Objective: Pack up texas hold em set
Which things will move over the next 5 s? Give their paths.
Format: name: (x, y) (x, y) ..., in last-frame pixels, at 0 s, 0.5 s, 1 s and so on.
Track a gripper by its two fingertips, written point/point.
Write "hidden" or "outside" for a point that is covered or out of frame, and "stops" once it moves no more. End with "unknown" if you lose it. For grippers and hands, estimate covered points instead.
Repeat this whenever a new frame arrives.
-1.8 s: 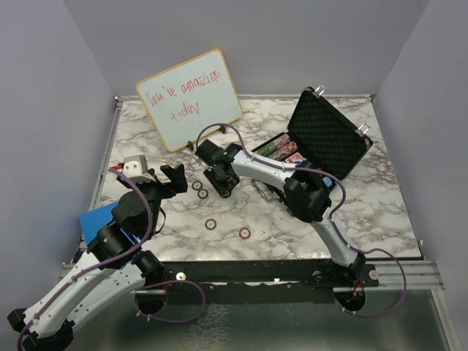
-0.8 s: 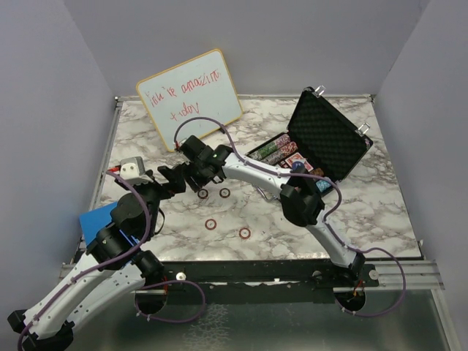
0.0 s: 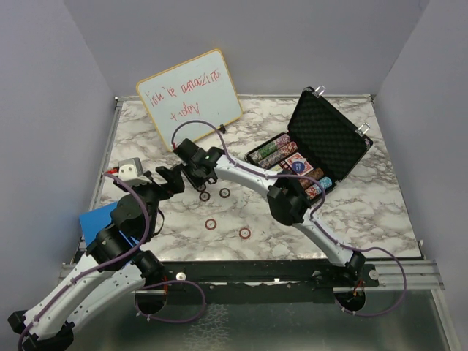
brown poker chip: (201, 187) (228, 211) (233, 215) (234, 216) (214, 242) (196, 273) (196, 273) (196, 273) hidden hidden hidden
brown poker chip: (205, 196) (208, 209) (208, 209) (208, 209) (208, 209) (208, 209) hidden (208, 209) stops
robot's left gripper: (150, 171)/(177, 165) (151, 171)/(179, 165) (151, 172)/(179, 166) (151, 172)/(179, 166) (151, 172)/(179, 166) (151, 172)/(179, 166) (144, 167)/(171, 160) (136, 166)/(163, 159) (135, 169)/(162, 162) stops
robot's right gripper: (195, 187)/(200, 183) (221, 211)/(225, 206) (226, 219)/(234, 209) (230, 217)/(235, 212) (224, 204)/(228, 199) (218, 203)/(226, 195) (199, 246)/(207, 230) (193, 272)/(199, 255) (192, 280)/(197, 262) (194, 275)/(199, 264) (195, 274)/(199, 264)

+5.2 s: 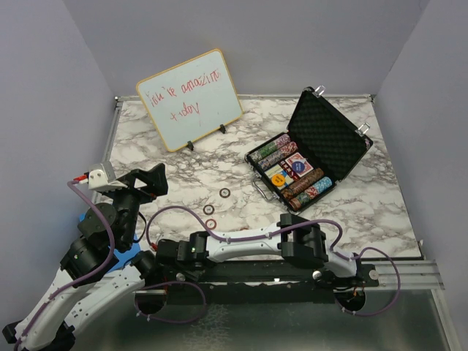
brown poker chip: (208, 209) hidden hidden hidden hidden (212, 210) (218, 210) (224, 211) (231, 211) (236, 211) (236, 211)
robot's left gripper: (135, 170)/(162, 164) (136, 170)/(164, 163) (141, 168)/(169, 162) (143, 164)/(171, 158) (146, 165)/(173, 159) (146, 165)/(174, 159) (147, 167)/(175, 161) stops
robot's right gripper: (195, 273)/(200, 263) (196, 253)/(201, 244) (209, 216)/(215, 210) (206, 210)/(212, 204) (204, 211)/(214, 200) (201, 210)/(212, 199) (202, 212)/(212, 203) (216, 210)/(222, 205) (231, 212)/(241, 204) (221, 198)/(233, 190) (221, 194)/(229, 188)

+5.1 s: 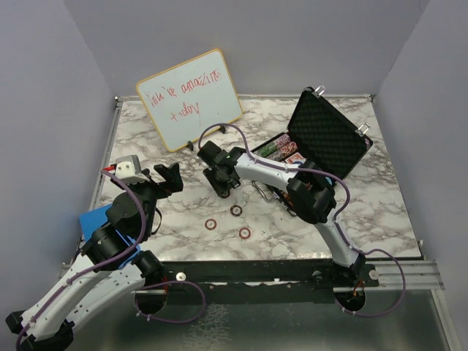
brown poker chip: (224, 193) (236, 198) (244, 200) (199, 226) (195, 229) (195, 229) (195, 229) (195, 229) (196, 229) (203, 231) (208, 264)
robot's left gripper: (148, 169)/(176, 163) (148, 169)/(177, 163) (149, 170)/(178, 164) (150, 170)/(178, 164) (150, 170)/(178, 164) (136, 164)/(165, 155) (124, 163)/(152, 152) stops
robot's right gripper: (222, 194)/(229, 189) (237, 201)/(243, 197) (241, 199)/(248, 195) (240, 203)/(245, 200) (216, 215)/(226, 206) (196, 228)/(205, 216) (190, 234)/(199, 219) (191, 233)/(198, 222) (193, 231)/(198, 224) (201, 227)/(205, 220) (211, 219)/(216, 211)

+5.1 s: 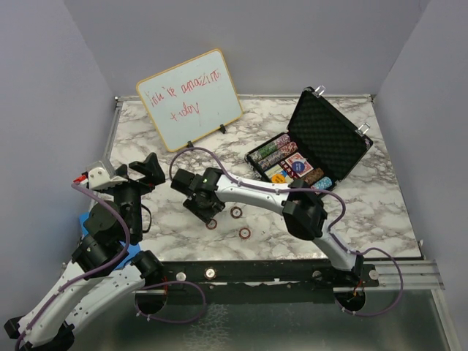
robot's right gripper: (209, 222)/(216, 212) (200, 267)/(210, 252) (202, 273)/(213, 260) (205, 279)/(216, 266) (208, 275)/(215, 267) (211, 267)/(219, 258) (226, 233)/(234, 226) (235, 210)/(243, 204) (234, 213)/(243, 206) (230, 214)/(243, 204) (228, 215)/(240, 205)

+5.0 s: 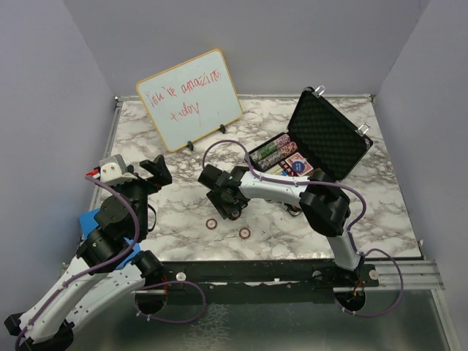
brown poker chip: hidden hidden hidden hidden hidden hidden (243, 184) (242, 180) (242, 177) (246, 179) (252, 197)
robot's left gripper: (132, 164)/(161, 155) (132, 164)/(161, 155) (132, 164)/(161, 155) (133, 165)/(162, 156) (160, 181)/(185, 174) (203, 195)/(223, 196) (227, 182)/(243, 187) (236, 179)/(245, 182) (242, 175)/(243, 175) (245, 180)/(245, 180) (251, 202)/(251, 202)
robot's right gripper: (228, 215)/(240, 205) (227, 217)/(241, 205) (229, 219)/(241, 207) (234, 213)/(241, 208) (236, 202)/(244, 198) (241, 186)/(250, 186) (241, 182)/(248, 186) (239, 177)/(246, 182) (239, 171)/(246, 175) (246, 174)/(260, 166) (256, 203)/(256, 192)

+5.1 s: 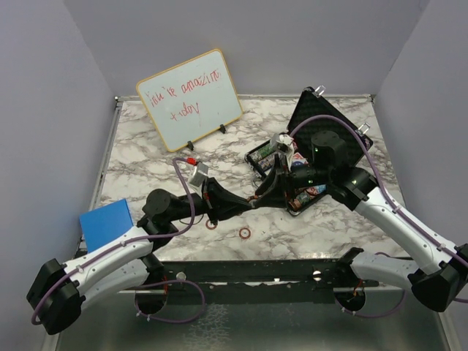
brown poker chip: (253, 201) (257, 195) (261, 189) hidden hidden hidden hidden hidden hidden hidden hidden
robot's left gripper: (251, 204)/(251, 204) (247, 190)/(252, 204) (207, 187)/(226, 190) (205, 189)/(225, 191) stops
robot's right gripper: (255, 203)/(255, 194) (254, 194)/(254, 194) (271, 189)/(271, 189) (283, 191)/(283, 191) (288, 189)/(288, 189) (288, 188)/(288, 188) (289, 182)/(289, 182) (284, 193)/(284, 193) (286, 190)/(286, 190) (286, 191)/(286, 191) (283, 189)/(289, 186)

